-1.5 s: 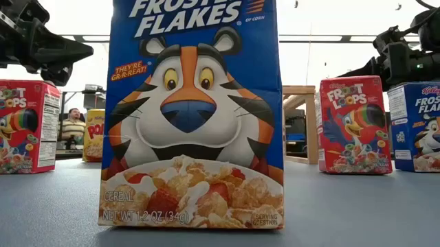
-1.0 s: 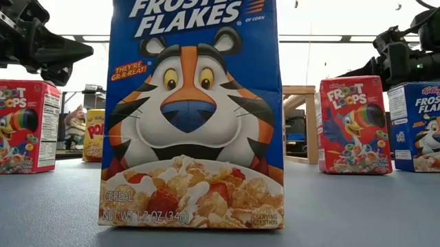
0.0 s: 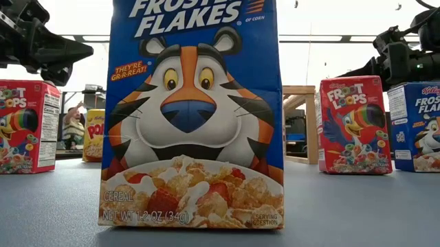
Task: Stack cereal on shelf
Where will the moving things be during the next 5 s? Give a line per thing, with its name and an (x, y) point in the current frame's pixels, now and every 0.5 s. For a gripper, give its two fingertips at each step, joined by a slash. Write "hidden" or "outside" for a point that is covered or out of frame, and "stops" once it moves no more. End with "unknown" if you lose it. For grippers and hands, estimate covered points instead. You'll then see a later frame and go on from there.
robot's left gripper: (91, 51)/(91, 51) (91, 51)/(91, 51) (91, 51)/(91, 51) (91, 51)/(91, 51) (91, 51)/(91, 51) (91, 51)/(91, 51) (91, 51)/(91, 51) (91, 50)/(91, 50) (92, 40)/(92, 40) (92, 19)/(90, 11) (88, 10)/outside

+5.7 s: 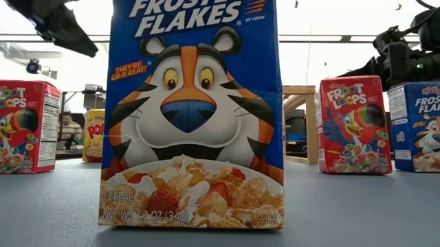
robot's left gripper: (95, 56)/(97, 53) (99, 64)/(100, 62) (100, 68)/(102, 67) (102, 76)/(103, 75) (108, 82)/(110, 80) (107, 85)/(111, 82) (112, 95)/(114, 92) (114, 77)/(114, 76) (106, 93)/(103, 90) (110, 101)/(102, 98) (107, 113)/(99, 112)

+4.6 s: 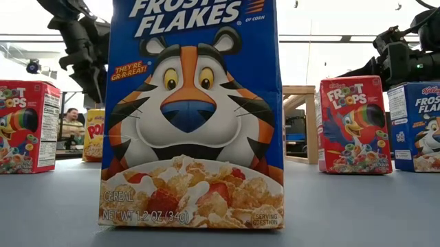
yellow Corn Pops cereal box: (102, 136) (102, 136) (102, 136) (104, 132) (115, 109) hidden hidden hidden hidden hidden hidden
robot's left gripper: (107, 105)/(99, 102) (107, 116)/(98, 115) (105, 121)/(98, 121) (104, 118)/(99, 118) (113, 90)/(109, 89) (130, 56)/(127, 56) (142, 59)/(140, 56) (165, 60)/(164, 58) (172, 65)/(170, 63) (172, 71)/(169, 69) (173, 71)/(170, 68)

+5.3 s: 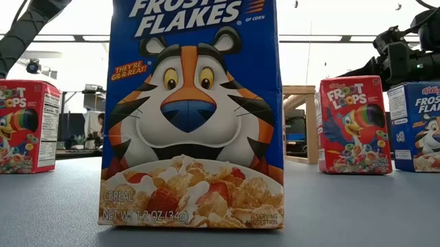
robot's left gripper: (174, 71)/(171, 67) (175, 70)/(173, 67) (177, 67)/(175, 65) (179, 67)/(176, 65) (179, 68)/(176, 66) (179, 71)/(177, 69) (179, 71)/(176, 68) (177, 61)/(174, 58) (171, 54)/(168, 51) (154, 18)/(150, 12) (119, 5)/outside

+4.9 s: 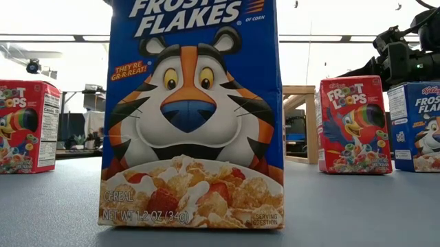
robot's left gripper: (131, 7)/outside (102, 28)/(96, 20) (83, 26)/(74, 16) (87, 30)/(78, 21) (95, 1)/outside (92, 3)/outside (74, 8)/outside (69, 8)/outside (53, 34)/(46, 23) (51, 41)/(38, 24) (58, 47)/(40, 22)

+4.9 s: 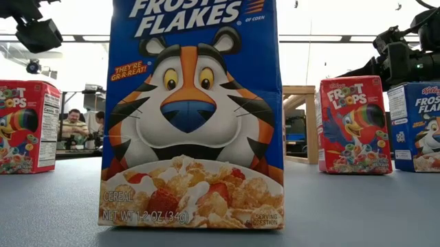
robot's left gripper: (58, 46)/(40, 22) (50, 26)/outside (43, 11)/outside outside outside outside outside outside outside outside outside

